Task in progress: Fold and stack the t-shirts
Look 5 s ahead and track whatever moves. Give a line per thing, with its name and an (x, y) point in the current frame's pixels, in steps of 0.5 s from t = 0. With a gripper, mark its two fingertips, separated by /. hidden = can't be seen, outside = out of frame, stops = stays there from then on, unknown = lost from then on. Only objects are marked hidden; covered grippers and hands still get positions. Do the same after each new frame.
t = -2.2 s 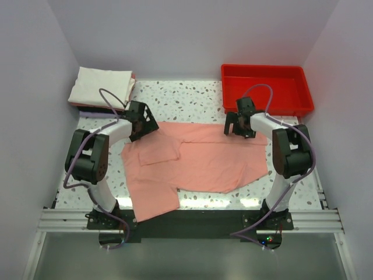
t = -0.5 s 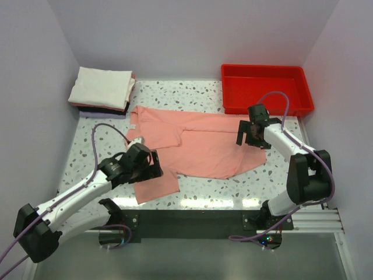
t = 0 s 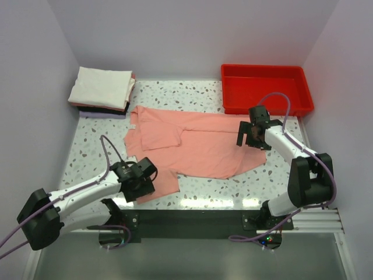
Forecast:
salmon pink t-shirt: (188, 148) (188, 148) (188, 148) (188, 147) (188, 146) (188, 146) (188, 146) (188, 146) (189, 145) (192, 144) (197, 139)
robot's left gripper: (136, 199)/(150, 193) (140, 202)/(150, 197) (145, 198)/(145, 198) (147, 192)/(147, 192) (146, 192)/(146, 192) (146, 192)/(146, 192) (146, 192)/(146, 192) (145, 192)/(145, 192) (148, 185)/(148, 185) (147, 162)/(147, 162) (150, 135)/(150, 135)
robot's right gripper: (241, 145)/(261, 149) (241, 145)/(261, 149) (242, 147)/(262, 151) (241, 152)/(255, 154) (243, 151)/(250, 152) (247, 152)/(249, 152) (248, 152)/(248, 152) (255, 155)/(255, 155) (263, 168)/(263, 168) (261, 162)/(261, 162) (264, 148)/(264, 148)

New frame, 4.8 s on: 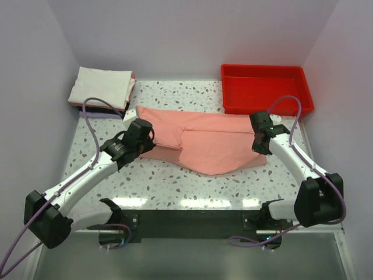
salmon pink t-shirt: (197, 141) (196, 136) (195, 134) (195, 133) (195, 133) (195, 133) (198, 135) (200, 146) (198, 146) (196, 142) (196, 142)
robot's left gripper: (151, 142)/(151, 142) (144, 127)/(144, 127) (144, 119)/(144, 119) (144, 119)/(145, 118) (136, 113)/(152, 105) (148, 130)/(164, 123) (152, 126)/(167, 119) (171, 109)/(186, 104) (182, 101)/(197, 95) (190, 95)/(203, 89) (188, 86)/(202, 80)
robot's right gripper: (262, 152)/(262, 152) (265, 140)/(266, 140) (264, 135)/(265, 135) (262, 133)/(263, 133) (254, 124)/(273, 129) (225, 128)/(243, 126) (222, 134)/(240, 133) (205, 177)/(222, 174) (178, 196)/(194, 188) (187, 180)/(206, 173) (199, 171)/(219, 167)

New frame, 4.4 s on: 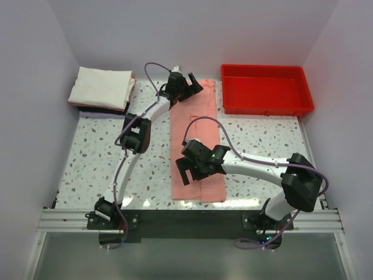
robot's left gripper: (190, 96)/(202, 89) (189, 90)/(202, 84) (180, 115)/(197, 113) (165, 183)/(182, 184) (167, 200)/(178, 201) (170, 197)/(175, 197) (174, 196)/(174, 196) (173, 197)/(173, 197) (172, 198)/(172, 198) (169, 205)/(169, 205) (174, 184)/(174, 184)
robot's right gripper: (184, 182)/(203, 175) (196, 172)/(216, 167) (211, 167)/(232, 166) (219, 170)/(239, 170) (218, 180)/(238, 180) (217, 183)/(236, 183) (216, 188)/(235, 188) (217, 197)/(227, 198) (220, 199)/(222, 200) (219, 206)/(220, 206) (213, 181)/(214, 181)

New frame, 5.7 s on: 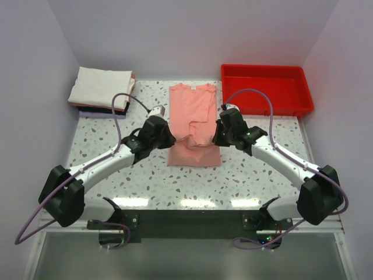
robot's left gripper: (175, 140)/(175, 140) (174, 128)/(174, 128) (173, 128)/(173, 128) (171, 129)/(174, 128) (165, 126)/(181, 122) (158, 148)/(174, 143) (161, 160)/(172, 157) (167, 159)/(170, 158) stops
robot's right gripper: (214, 140)/(215, 141) (213, 128)/(214, 128) (213, 128)/(213, 128) (212, 127)/(215, 128) (204, 122)/(222, 125) (211, 143)/(228, 146) (213, 152)/(230, 156) (213, 154)/(230, 158) (213, 154)/(228, 158) (214, 155)/(222, 157) (217, 158)/(218, 158)

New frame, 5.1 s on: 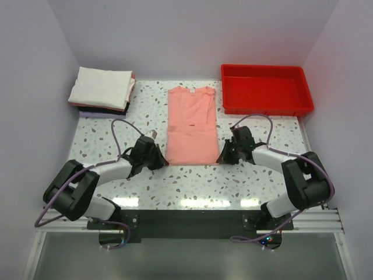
salmon pink t-shirt: (192, 127) (195, 152) (195, 156) (194, 146) (193, 140) (193, 138) (194, 136) stops
robot's left gripper: (168, 164)/(168, 164) (165, 190)/(165, 190) (164, 190)/(164, 190) (162, 164)/(162, 164) (158, 141)/(158, 141) (163, 122)/(163, 122) (166, 111)/(166, 111) (169, 110)/(169, 110) (170, 110)/(171, 110) (162, 113)/(178, 108) (171, 112)/(187, 107)
robot's right gripper: (218, 162)/(218, 162) (219, 191)/(219, 191) (223, 190)/(224, 190) (223, 171)/(224, 171) (221, 156)/(221, 156) (222, 138)/(222, 138) (222, 126)/(222, 126) (220, 119)/(220, 119) (219, 116)/(220, 116) (210, 113)/(224, 118) (201, 114)/(216, 117)

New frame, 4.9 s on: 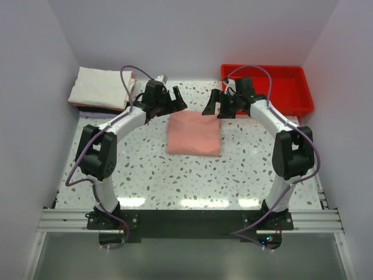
salmon pink t-shirt: (194, 133) (194, 133) (192, 135) (190, 146) (189, 149) (189, 149) (188, 149) (188, 149) (179, 141) (161, 119) (146, 104)
robot's left gripper: (170, 111)/(186, 106) (173, 118)/(188, 113) (170, 121)/(185, 116) (158, 141)/(174, 136) (154, 129)/(171, 124) (159, 139)/(174, 138) (166, 143)/(173, 142) (174, 142)/(174, 142) (163, 130)/(164, 130) (144, 100)/(144, 100) (130, 80)/(130, 80)
robot's right gripper: (203, 114)/(217, 117) (201, 114)/(216, 117) (196, 121)/(211, 122) (195, 138)/(211, 137) (198, 123)/(216, 121) (212, 140)/(231, 137) (215, 140)/(234, 137) (218, 140)/(238, 136) (222, 139)/(242, 136) (225, 138)/(246, 135) (228, 138)/(249, 135)

